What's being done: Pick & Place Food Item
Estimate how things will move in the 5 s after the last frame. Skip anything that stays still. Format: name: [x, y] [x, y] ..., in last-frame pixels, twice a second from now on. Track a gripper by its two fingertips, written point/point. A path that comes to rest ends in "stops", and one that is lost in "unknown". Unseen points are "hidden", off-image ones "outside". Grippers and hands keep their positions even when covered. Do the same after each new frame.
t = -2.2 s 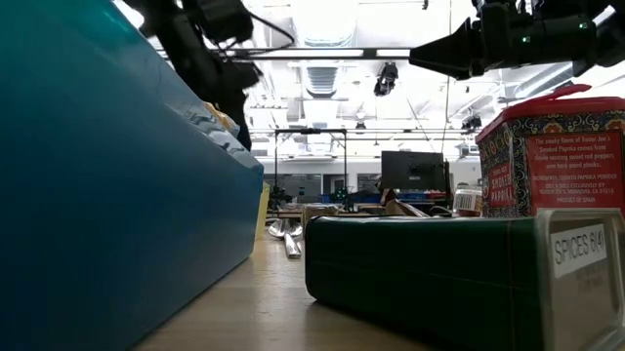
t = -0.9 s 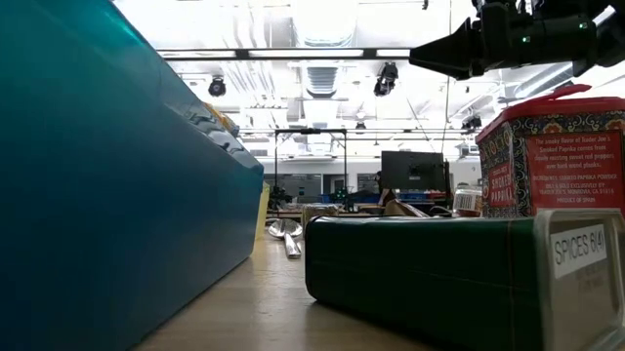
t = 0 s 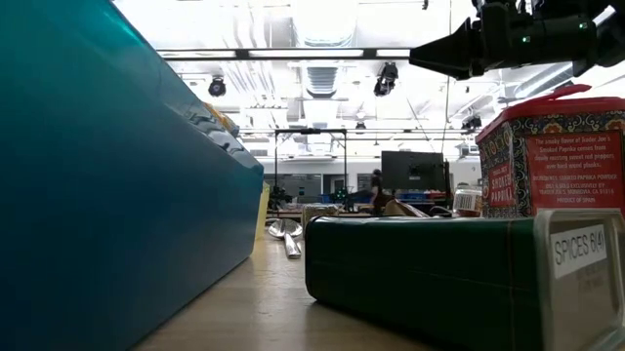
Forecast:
robot's left gripper: outside outside outside outside outside outside outside outside/[48, 80] [128, 98]/[164, 81] [191, 106]/[220, 90] [214, 123]/[240, 100]

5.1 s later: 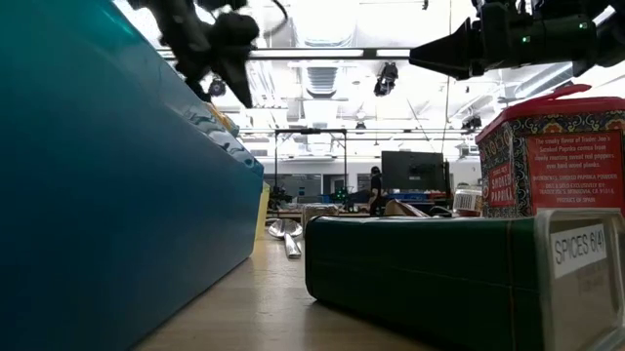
robot's left gripper: [224, 129]/[250, 104] [260, 149]/[290, 128] [303, 167]/[341, 147] [309, 185]/[342, 161] [303, 193]/[342, 173] [292, 197]/[338, 185] [291, 212]/[337, 199] [286, 220]/[334, 209] [286, 224]/[331, 213] [295, 222]/[324, 215] [297, 221]/[324, 214]

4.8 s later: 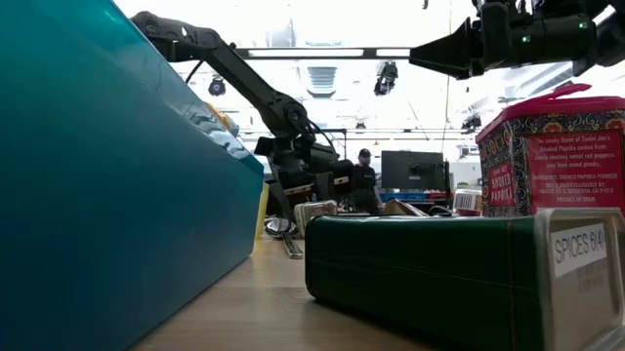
clear spice jar with white label: [315, 219] [315, 218] [318, 196] [318, 162] [316, 115] [281, 69] [214, 21] [156, 2] hidden hidden hidden
robot's left gripper: [296, 221]/[324, 214] [297, 219]/[325, 211] [305, 195]/[329, 185] [310, 154]/[328, 142] [315, 103]/[331, 95] [276, 55]/[295, 48] [207, 4]/outside outside outside outside outside

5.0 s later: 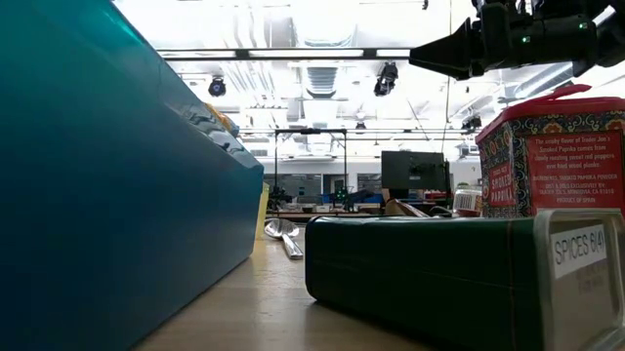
robot's left gripper: outside outside outside outside outside outside outside outside [81, 42]/outside [173, 48]/[199, 10] [206, 37]/outside

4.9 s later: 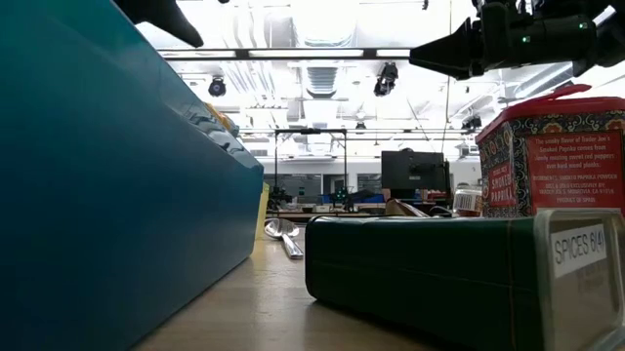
red smoked paprika tin: [559, 185] [559, 185] [559, 185] [559, 185] [559, 185] [559, 185] [559, 185] [559, 185] [560, 185] [566, 185] [572, 185]
robot's left gripper: [202, 40]/outside [239, 37]/outside [297, 42]/outside [384, 31]/outside [437, 65]/outside [440, 86]/outside [451, 81]/[541, 2] [428, 107]/[515, 41] [480, 134]/[593, 49] [495, 143]/[611, 56] [506, 177]/outside

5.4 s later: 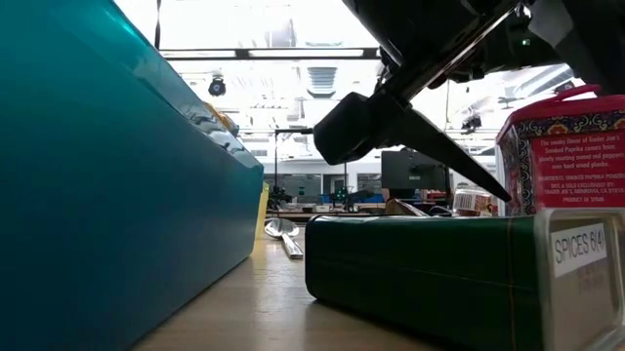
red smoked paprika tin: [576, 185] [575, 184] [546, 182] [477, 180] [459, 181] [457, 181] [459, 181] [456, 181] [451, 180] [456, 177] [459, 174]
robot's left gripper: [503, 178]/[621, 99] [512, 170]/[606, 107] [488, 172]/[578, 115] [428, 171]/[511, 125] [421, 169]/[502, 124] [410, 177]/[521, 116] [418, 169]/[532, 104] [407, 177]/[523, 116] [404, 196]/[518, 139] [425, 183]/[500, 145] [433, 170]/[507, 130]

